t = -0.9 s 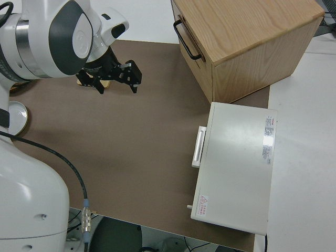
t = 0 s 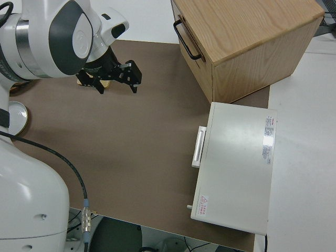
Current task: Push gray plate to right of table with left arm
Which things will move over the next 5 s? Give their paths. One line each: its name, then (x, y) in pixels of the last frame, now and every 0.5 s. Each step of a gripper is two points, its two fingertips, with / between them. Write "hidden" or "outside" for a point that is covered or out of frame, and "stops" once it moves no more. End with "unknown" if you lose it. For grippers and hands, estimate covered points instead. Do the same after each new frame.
gray plate: (9, 120) (9, 120) (9, 120) (9, 120) (9, 120) (9, 120) (10, 116) (12, 113) (17, 111) (26, 111) (40, 113)
left gripper: outside outside outside outside outside outside outside outside outside (13, 111)/(11, 113) (26, 114)/(24, 116)

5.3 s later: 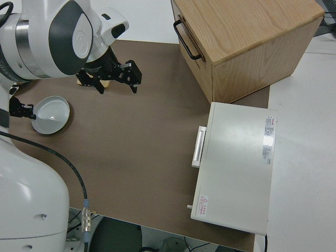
gray plate: (50, 115) (70, 120) (83, 122) (95, 123) (100, 126) (104, 129) (107, 131) stops
left gripper: (36, 117)/(34, 119) (54, 123)/(53, 125) (67, 126)/(65, 128) (79, 128)/(77, 130) (85, 131)/(79, 133) (91, 133)/(81, 137) (89, 130)/(74, 135) (74, 119)/(53, 123) outside outside outside

